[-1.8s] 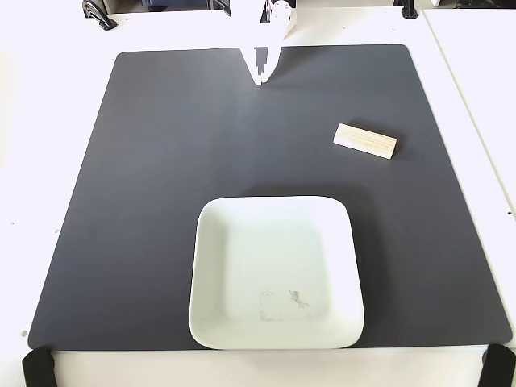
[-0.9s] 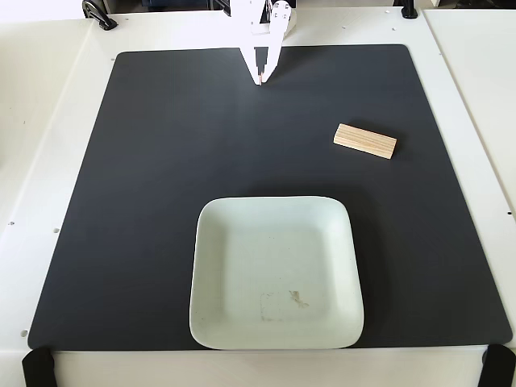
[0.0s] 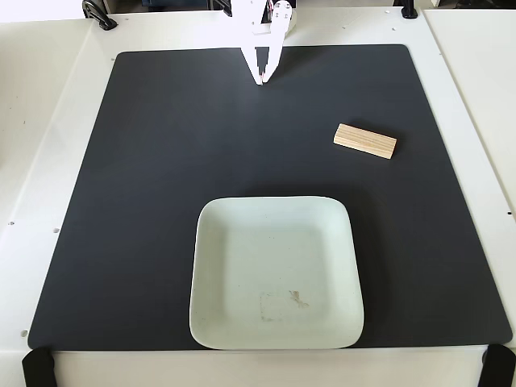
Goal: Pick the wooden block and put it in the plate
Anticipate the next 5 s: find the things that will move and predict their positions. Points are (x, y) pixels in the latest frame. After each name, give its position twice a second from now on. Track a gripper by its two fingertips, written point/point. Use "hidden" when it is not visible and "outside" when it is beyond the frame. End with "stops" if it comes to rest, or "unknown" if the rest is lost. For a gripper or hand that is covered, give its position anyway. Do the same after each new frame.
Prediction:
wooden block: (365, 141) (365, 141) (365, 141) (365, 141) (365, 141) (365, 141) (365, 141) (365, 143) (351, 141) (311, 98) (296, 96)
white robot gripper: (260, 84)/(265, 82) (259, 84)/(264, 82) (260, 65)/(265, 62) (286, 88)/(293, 82) (313, 111)/(321, 102) (329, 135)/(350, 95) (341, 152)/(362, 107) (352, 160)/(365, 128) (344, 153)/(355, 133) (302, 104)/(317, 90) (281, 102)/(308, 94)

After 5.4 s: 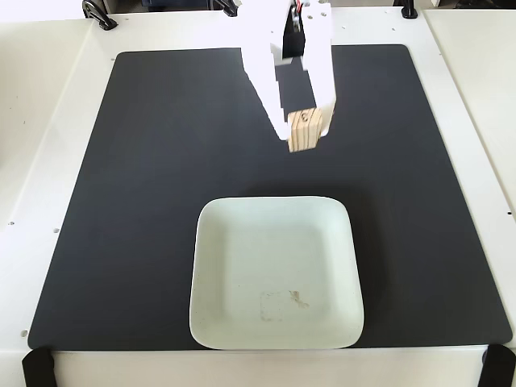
wooden block: (305, 129) (278, 191) (252, 254) (241, 279) stops
white robot gripper: (285, 139)/(323, 135) (266, 180)/(340, 163) (248, 222)/(358, 192) (250, 206)/(348, 178) (268, 152)/(320, 136) (285, 98)/(292, 94) (277, 90)/(283, 87) (268, 83)/(274, 81) stops

